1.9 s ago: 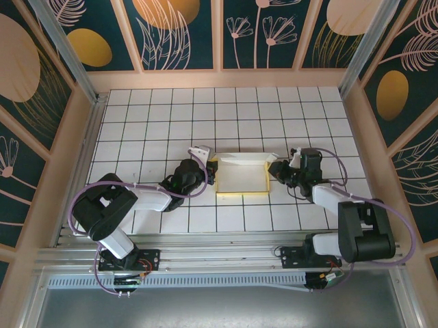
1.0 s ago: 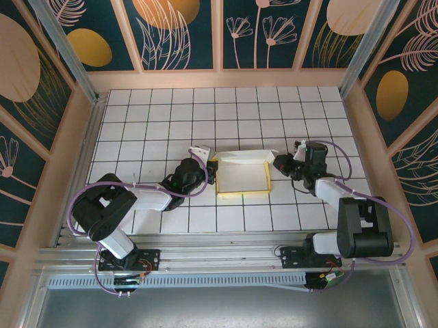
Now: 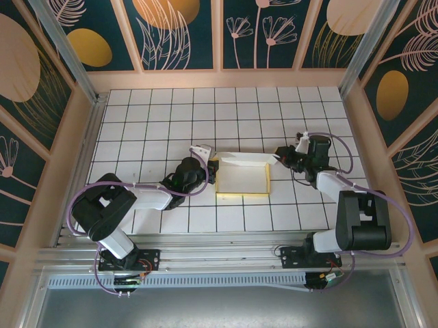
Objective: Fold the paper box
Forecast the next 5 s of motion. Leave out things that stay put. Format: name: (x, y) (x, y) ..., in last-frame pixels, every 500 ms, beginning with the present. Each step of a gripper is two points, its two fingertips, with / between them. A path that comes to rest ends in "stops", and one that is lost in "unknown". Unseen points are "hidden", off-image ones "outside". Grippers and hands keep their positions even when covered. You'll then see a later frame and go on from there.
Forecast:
robot's right gripper: (273, 152)/(274, 152) (277, 156)/(278, 157) (277, 164)/(278, 164) (270, 168)/(270, 168) (289, 155)/(290, 155) (282, 143)/(282, 144) (276, 154)/(277, 155) (270, 158)/(270, 158) (291, 154)/(291, 154) (284, 157)/(284, 157) (279, 158)/(279, 158)

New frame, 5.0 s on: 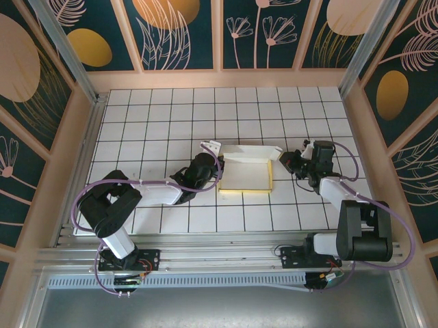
robot's right gripper: (279, 158)/(279, 158) (281, 152)/(282, 155) (282, 150)/(284, 153) (277, 149)/(279, 152) (274, 151)/(276, 154) (273, 156)/(275, 159) (279, 149)/(287, 152) (274, 155)/(286, 148) (273, 152)/(284, 145) (277, 148)/(279, 146) (273, 147)/(273, 147)

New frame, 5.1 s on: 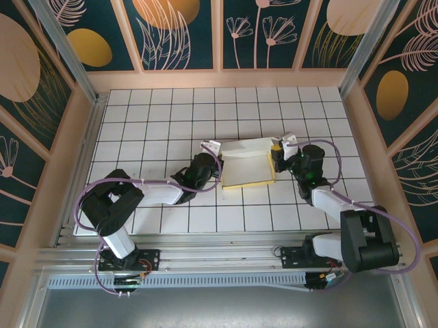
yellow and white paper box: (248, 162) (242, 166) (239, 171) (239, 174) (238, 175) (237, 172) (236, 169) (235, 167) (235, 167) (236, 167) (236, 163)
robot's left gripper: (218, 154)/(218, 154) (213, 153)/(213, 153) (212, 156)/(212, 156) (214, 163)/(214, 163) (210, 173)/(213, 175) (200, 187)/(208, 192) (179, 178)/(188, 178) (177, 172)/(186, 170) (191, 161)/(205, 164) (201, 152)/(211, 156) (209, 153)/(210, 154)
robot's right gripper: (272, 147)/(272, 147) (266, 157)/(267, 157) (264, 158)/(264, 158) (265, 165)/(265, 165) (265, 176)/(265, 176) (263, 182)/(263, 182) (262, 182)/(266, 182) (262, 171)/(274, 173) (265, 152)/(274, 152) (264, 150)/(269, 149) (259, 149)/(261, 148)

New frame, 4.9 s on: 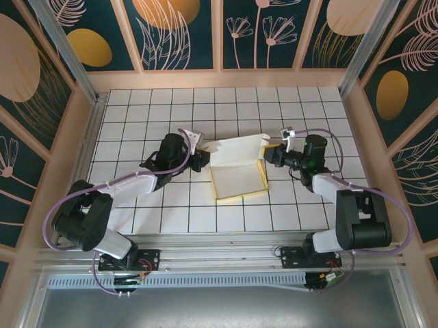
yellow and white paper box: (236, 166) (233, 153) (231, 139) (228, 135) (229, 133) (229, 129) (228, 125) (226, 125) (224, 121) (221, 119) (223, 124)
robot's left gripper: (207, 153)/(210, 154) (206, 148)/(206, 148) (205, 124)/(205, 124) (205, 120)/(205, 120) (206, 120)/(206, 120) (173, 112)/(187, 119) (187, 114)/(197, 121) (194, 105)/(200, 110) (199, 105)/(199, 105) (198, 102)/(198, 102) (199, 111)/(199, 111)
robot's right gripper: (261, 149)/(264, 148) (255, 148)/(262, 146) (261, 134)/(272, 125) (256, 126)/(264, 115) (257, 116)/(257, 115) (257, 114)/(257, 114) (257, 112)/(257, 112) (255, 113)/(255, 113) (254, 111)/(254, 111) (249, 110)/(249, 110) (248, 112)/(248, 112)

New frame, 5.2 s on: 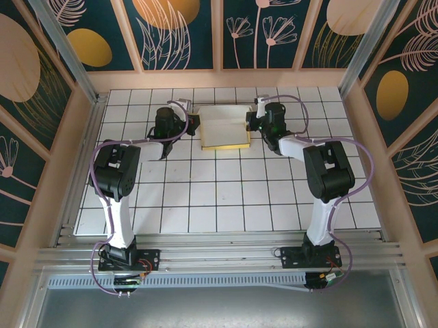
yellow and white paper box: (225, 127) (226, 128) (226, 128) (225, 132) (223, 134) (221, 136) (220, 137) (219, 136) (219, 135) stops
robot's left gripper: (200, 116)/(200, 116) (201, 118)/(201, 118) (204, 118)/(204, 118) (204, 128)/(204, 128) (206, 141)/(206, 141) (199, 152)/(203, 152) (180, 127)/(182, 127) (186, 125)/(194, 122) (194, 133)/(199, 131) (194, 132)/(198, 130) (194, 129)/(199, 128)
robot's right gripper: (248, 114)/(248, 114) (248, 114)/(248, 114) (249, 117)/(249, 117) (249, 127)/(249, 127) (245, 137)/(245, 137) (245, 139)/(245, 139) (245, 139)/(245, 139) (245, 139)/(245, 139) (244, 141)/(244, 141) (244, 155)/(250, 154) (248, 122)/(253, 123)

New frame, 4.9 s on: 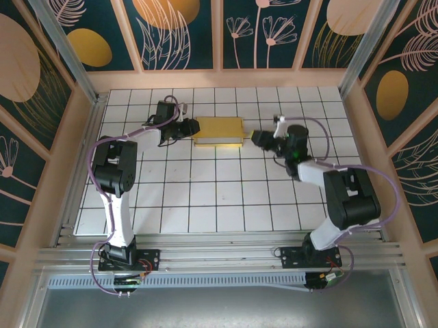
robot's right gripper: (251, 133)/(257, 133) (240, 126)/(246, 129) (240, 129)/(244, 131) (239, 129)/(243, 131) (239, 127)/(241, 127) (237, 126)/(241, 127) (238, 125)/(246, 128) (237, 120)/(246, 122) (239, 126)/(245, 127) stops

